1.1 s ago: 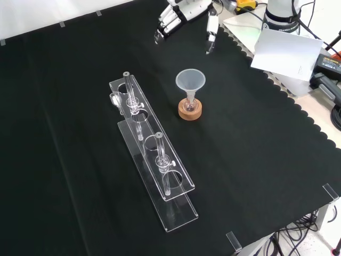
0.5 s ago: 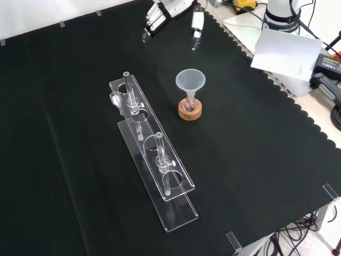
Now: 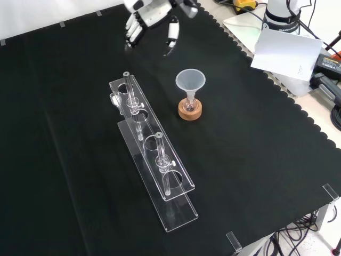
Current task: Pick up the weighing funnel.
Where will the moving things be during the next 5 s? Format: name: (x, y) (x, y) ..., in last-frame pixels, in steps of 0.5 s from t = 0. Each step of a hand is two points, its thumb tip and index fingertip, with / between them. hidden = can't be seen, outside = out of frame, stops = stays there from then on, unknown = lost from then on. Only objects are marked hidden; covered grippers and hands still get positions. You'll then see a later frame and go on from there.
white and black five-fingered robot hand: (165, 55)/(127, 52) (144, 66)/(108, 65) (142, 77)/(104, 78) (138, 88)/(104, 91) (135, 94)/(103, 98) (131, 96)/(101, 99) (129, 95)/(101, 99) (129, 96)/(101, 100) (129, 98)/(102, 102) stops

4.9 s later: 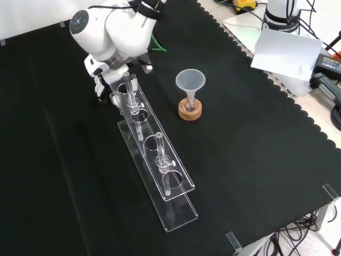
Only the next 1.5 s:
small clear glass weighing funnel: (117, 102) (118, 101) (117, 97) (119, 83)
white and black five-fingered robot hand: (128, 99)/(102, 102) (125, 99)/(109, 101) (124, 94)/(108, 96) (127, 81)/(110, 82)

